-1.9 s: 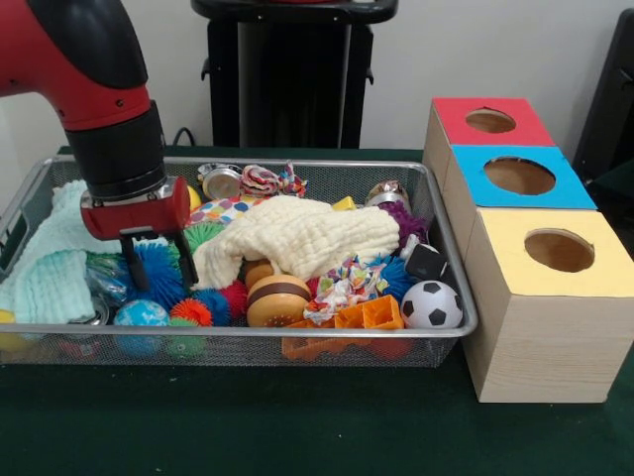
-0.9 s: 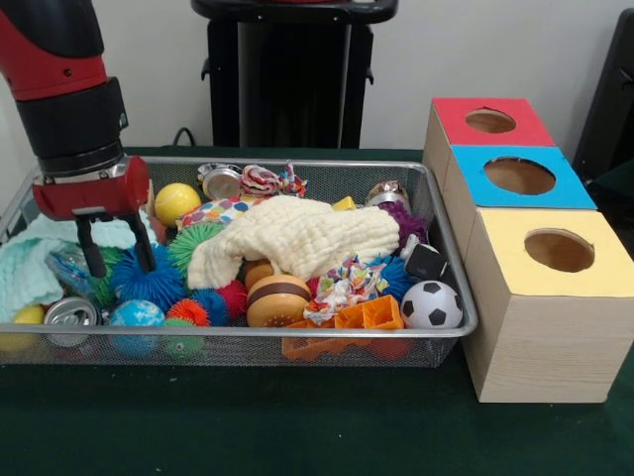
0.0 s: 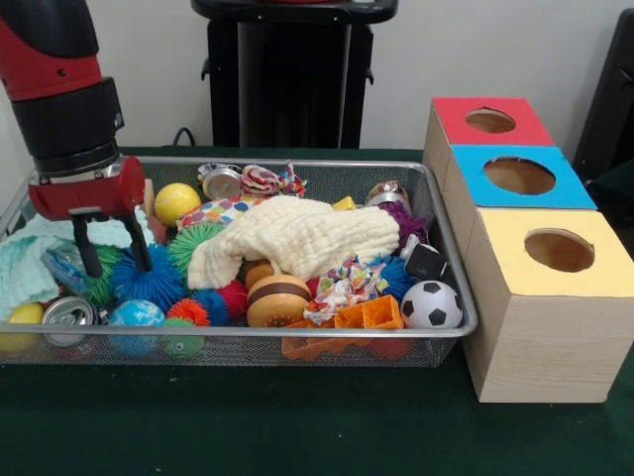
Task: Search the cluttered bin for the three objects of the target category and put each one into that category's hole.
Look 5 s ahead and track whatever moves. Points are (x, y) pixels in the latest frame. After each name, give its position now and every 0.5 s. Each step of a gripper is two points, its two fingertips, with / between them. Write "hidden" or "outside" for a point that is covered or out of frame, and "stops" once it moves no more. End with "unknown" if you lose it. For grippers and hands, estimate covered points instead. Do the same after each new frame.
crushed clear plastic bottle with blue label: (66, 269) (57, 264) (49, 259) (45, 258) (44, 256) (89, 267) (101, 279) stops
gripper: (133, 274)/(96, 277) (120, 261)/(84, 266) (108, 249)/(71, 255) (100, 252)/(63, 259) (88, 255)/(50, 261) (66, 259)/(27, 265) (25, 264)/outside (19, 262)/outside (11, 229)/outside (29, 203)/outside (66, 197)/(24, 203)

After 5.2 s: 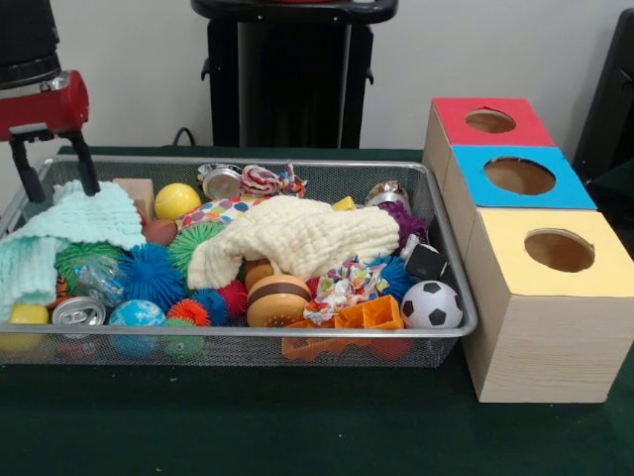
gripper: (81, 196)/(41, 202) (105, 202)/(65, 209) (118, 225)/(79, 232) (140, 243)/(103, 251) (160, 258)/(125, 266) (161, 263)/(127, 271) (138, 253)/(102, 260) (86, 221)/(48, 226) (89, 222)/(50, 227) (107, 232)/(70, 238) (139, 254)/(103, 261)

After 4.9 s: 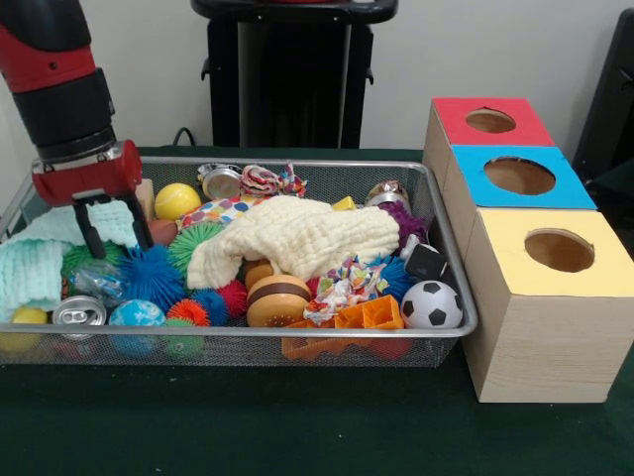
gripper: (134, 250)/(98, 257) (143, 263)/(109, 270) (144, 269)/(110, 276) (131, 263)/(96, 270) (90, 227)/(52, 233) (95, 226)/(56, 232) (125, 242)/(87, 249) (137, 256)/(100, 264) (143, 270)/(107, 277) (139, 283)/(102, 290) (133, 296)/(96, 304)

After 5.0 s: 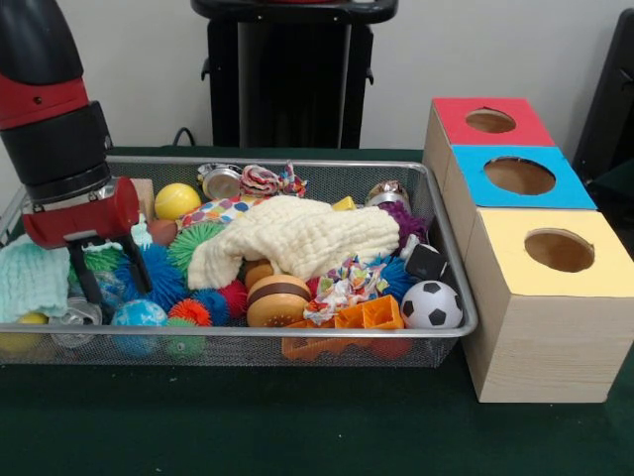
gripper: (134, 296)/(97, 303) (122, 304)/(85, 310) (117, 311)/(79, 317) (149, 308)/(111, 315) (156, 294)/(119, 302) (144, 287)/(106, 293) (135, 282)/(96, 290) (149, 285)/(109, 300) (152, 284)/(113, 302) (145, 283)/(105, 300) (121, 277)/(82, 292)

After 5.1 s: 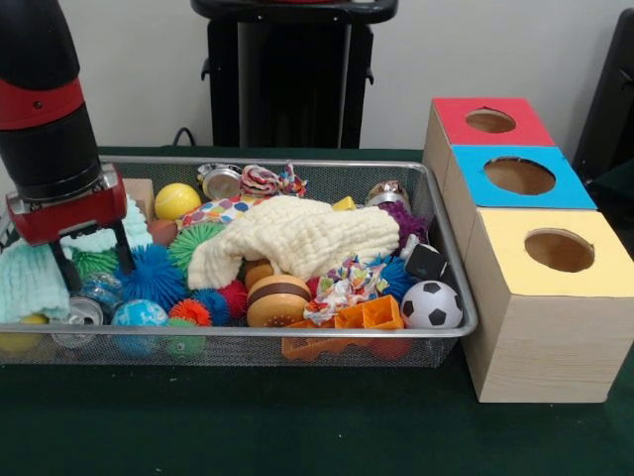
gripper: (115, 277)/(77, 291) (104, 291)/(64, 302) (101, 313)/(61, 323) (103, 321)/(62, 330) (97, 316)/(56, 325) (95, 295)/(53, 304) (96, 281)/(54, 290) (100, 280)/(58, 289) (127, 273)/(88, 283) (139, 270)/(101, 280) (138, 271)/(100, 281)

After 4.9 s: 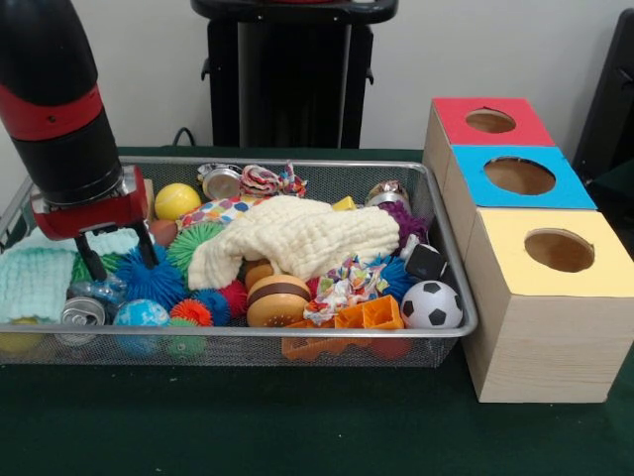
gripper: (139, 270)/(101, 280) (134, 273)/(96, 283) (134, 274)/(96, 282) (136, 273)/(97, 281) (139, 260)/(101, 267) (137, 246)/(99, 252) (131, 243)/(94, 249) (129, 242)/(91, 248) (119, 237)/(78, 242) (121, 230)/(77, 238) (148, 238)/(102, 249)

